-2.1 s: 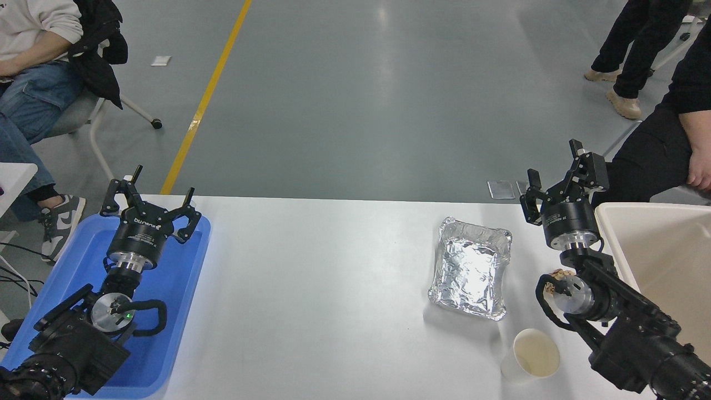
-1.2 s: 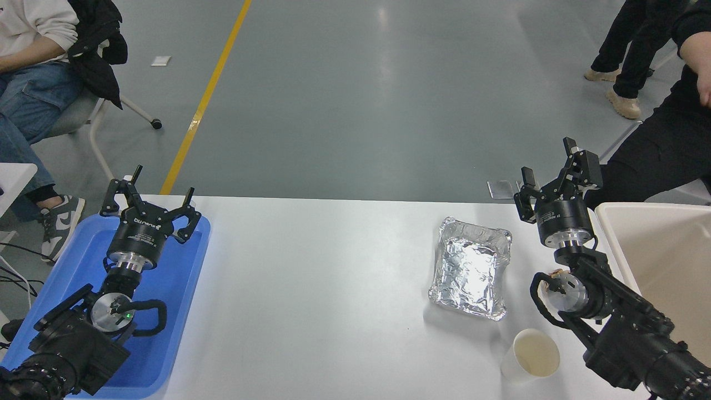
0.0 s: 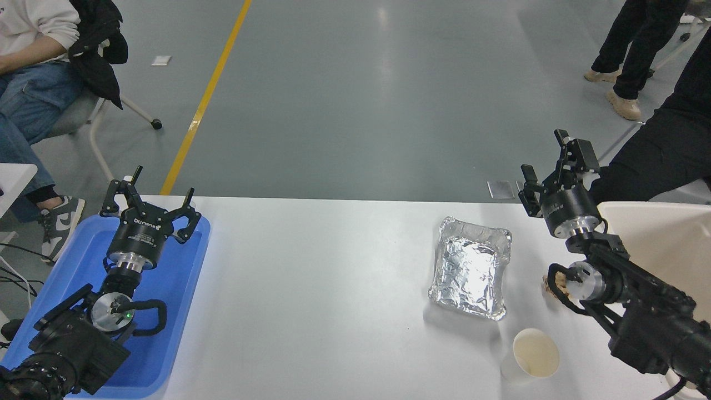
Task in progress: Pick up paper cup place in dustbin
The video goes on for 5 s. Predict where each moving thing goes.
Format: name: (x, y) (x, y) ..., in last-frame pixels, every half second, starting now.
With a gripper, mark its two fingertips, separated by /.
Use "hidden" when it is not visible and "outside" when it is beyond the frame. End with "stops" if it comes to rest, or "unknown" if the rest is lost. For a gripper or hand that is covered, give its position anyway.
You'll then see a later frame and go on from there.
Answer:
white paper cup: (530, 357) (530, 357) (530, 357) (530, 357) (530, 357) (530, 357) (530, 357) (530, 357) (530, 357) (535, 349) (547, 330)
robot's right gripper: (553, 132)/(523, 164) (563, 105)/(553, 147) (543, 129)/(578, 153) (553, 201)/(604, 210) (555, 235)/(612, 238) (567, 276)/(624, 275) (565, 317)/(616, 320) (543, 345)/(589, 349) (531, 356)/(572, 359) (547, 359)/(547, 359) (557, 340)/(557, 340)

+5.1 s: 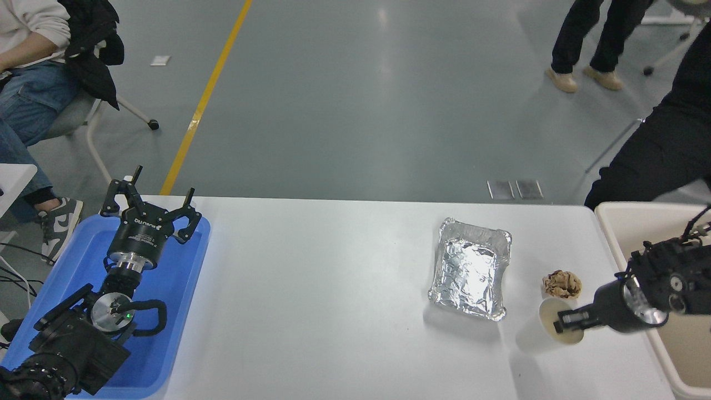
white paper cup: (550, 327) (572, 242) (586, 189) (596, 173) (629, 166) (681, 169) (708, 208) hidden hidden hidden hidden
robot's right gripper: (562, 325)/(562, 325) (585, 238)/(585, 238) (600, 186)/(600, 186) (604, 180)/(604, 180) (642, 170)/(642, 170) outside outside outside outside (682, 233)/outside (590, 150)/(632, 172)

